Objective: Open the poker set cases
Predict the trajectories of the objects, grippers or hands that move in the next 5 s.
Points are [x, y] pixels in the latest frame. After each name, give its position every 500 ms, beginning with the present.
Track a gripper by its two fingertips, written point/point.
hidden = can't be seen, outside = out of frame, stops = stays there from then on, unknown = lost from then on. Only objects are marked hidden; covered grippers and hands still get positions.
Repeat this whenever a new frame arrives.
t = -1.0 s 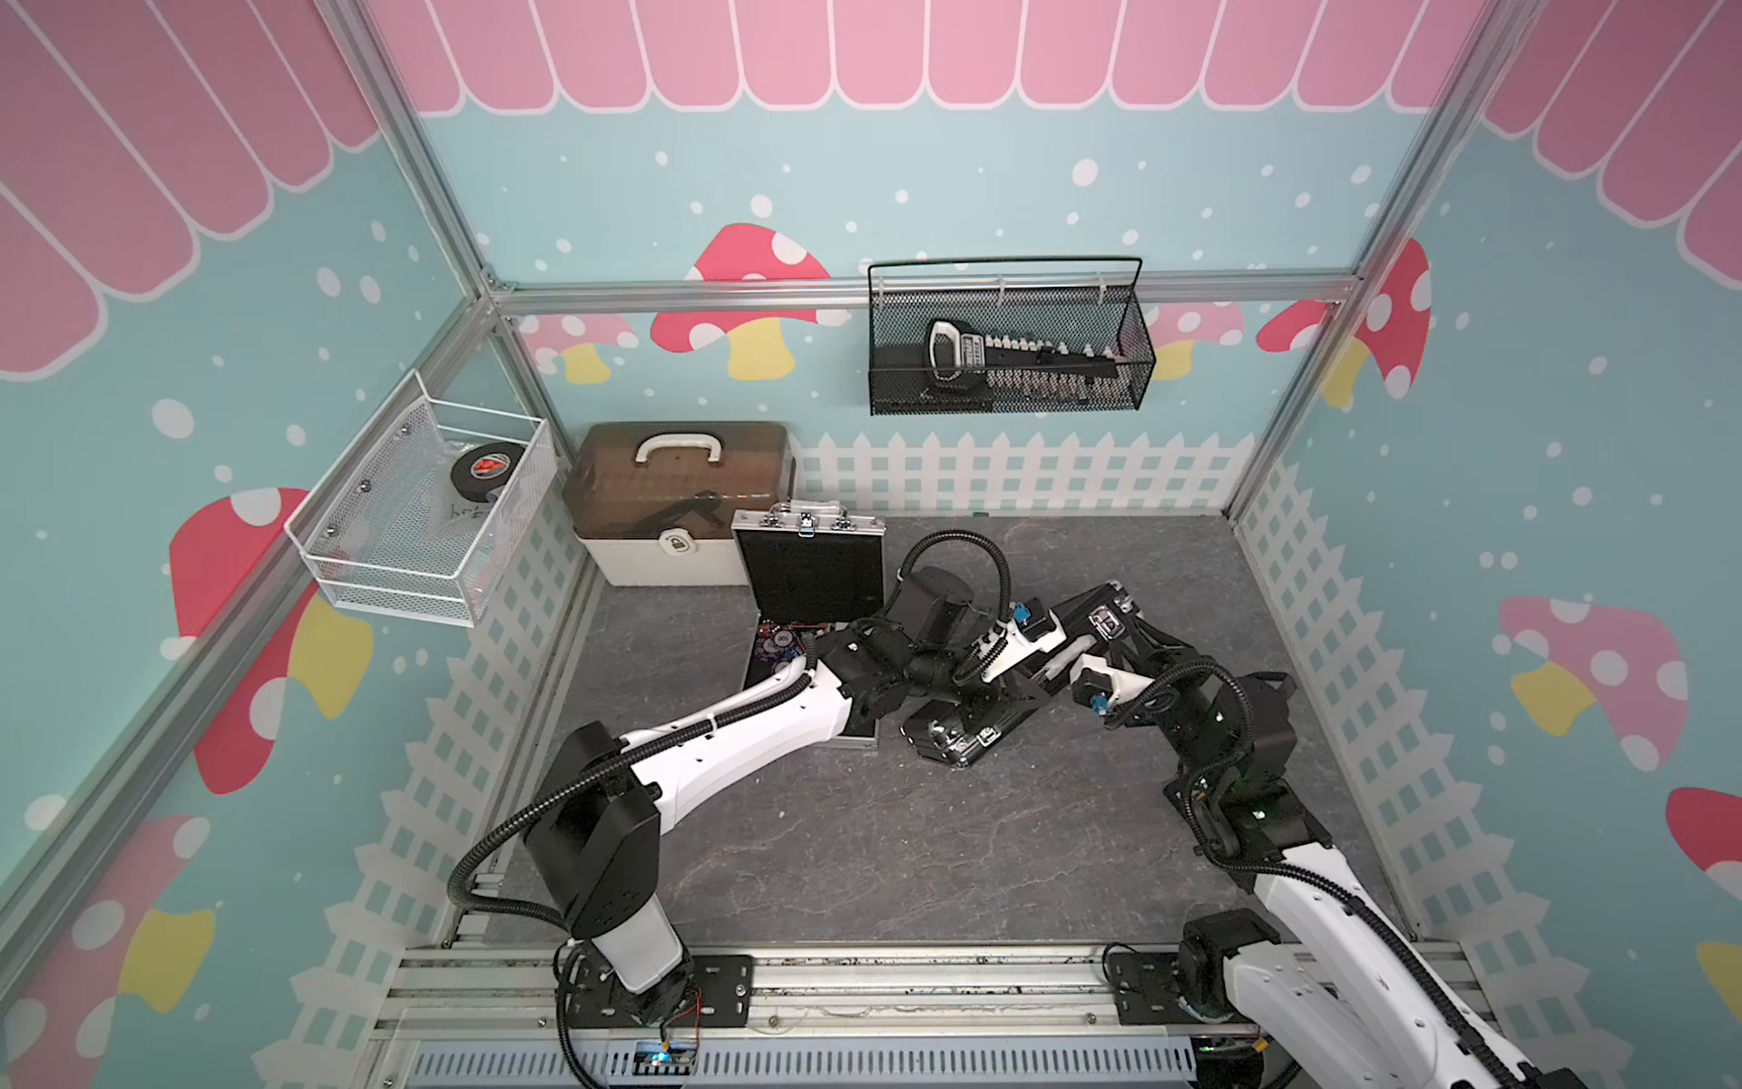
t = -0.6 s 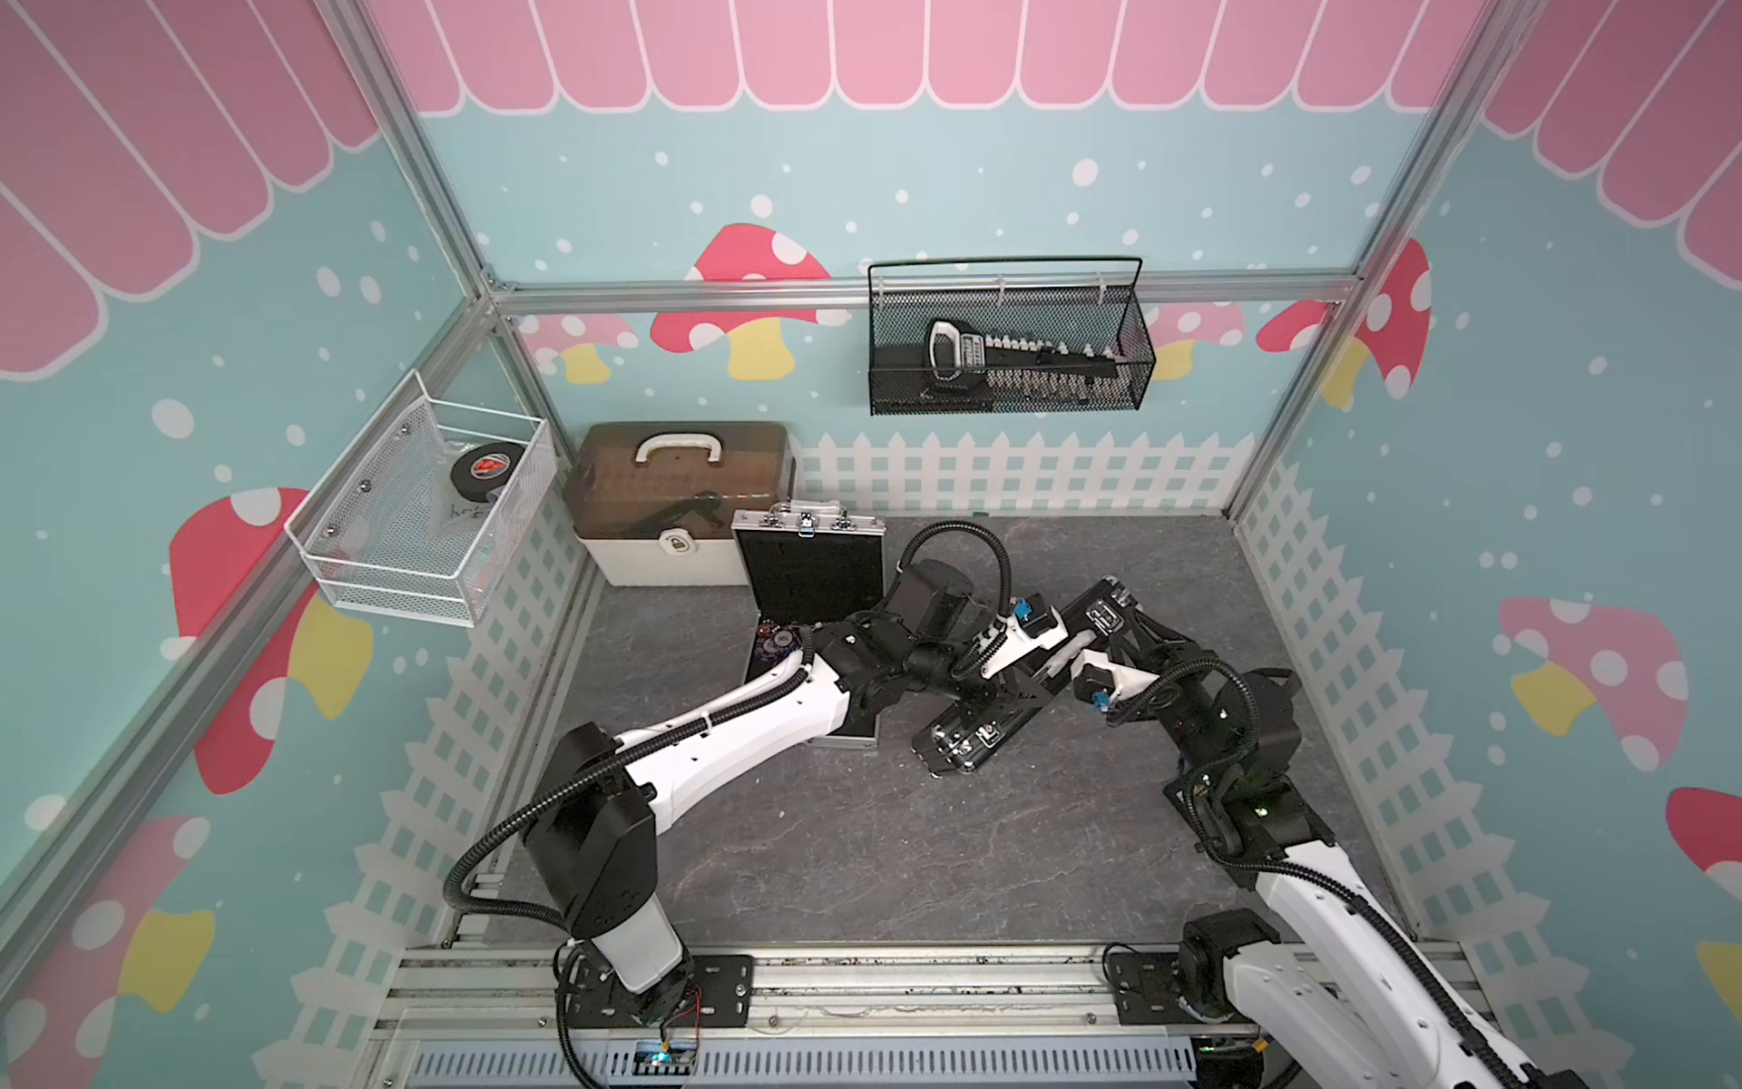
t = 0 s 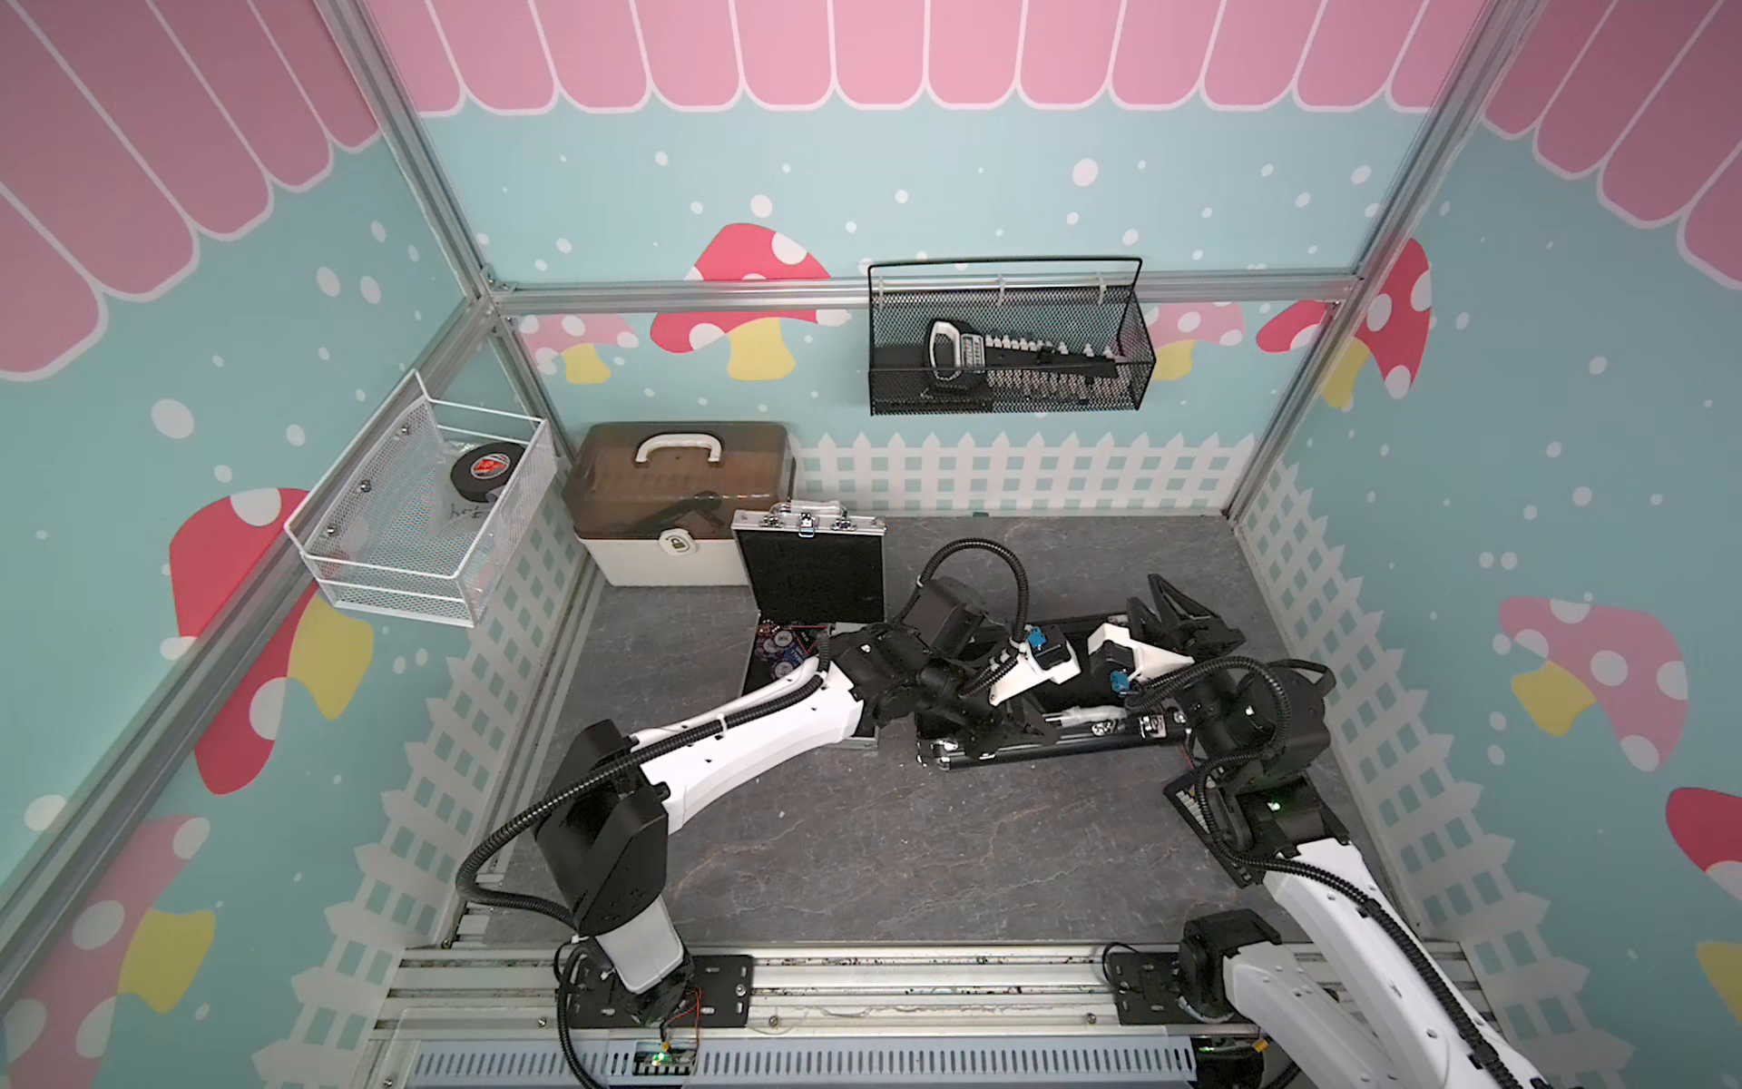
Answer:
black poker case: [1048, 694] [1034, 675] [1023, 686] [1013, 694] stops
robot's left gripper: [1053, 731]/[1054, 737] [1055, 768]/[1057, 774] [1050, 805]/[1052, 810] [1031, 803]/[1039, 821] [1025, 779]/[1046, 822] [958, 660]/[997, 711] [638, 650]/[696, 635] [658, 662]/[712, 652] stops
robot's right gripper: [1133, 598]/[1154, 578] [1158, 625]/[1184, 606] [1158, 655]/[1186, 636] [1154, 659]/[1183, 640] [1177, 628]/[1215, 610] [1210, 564]/[1268, 563] [1212, 659]/[1263, 673] [1172, 660]/[1225, 667] [1151, 632]/[1199, 632] [1140, 678]/[1191, 678] [1144, 648]/[1215, 657]

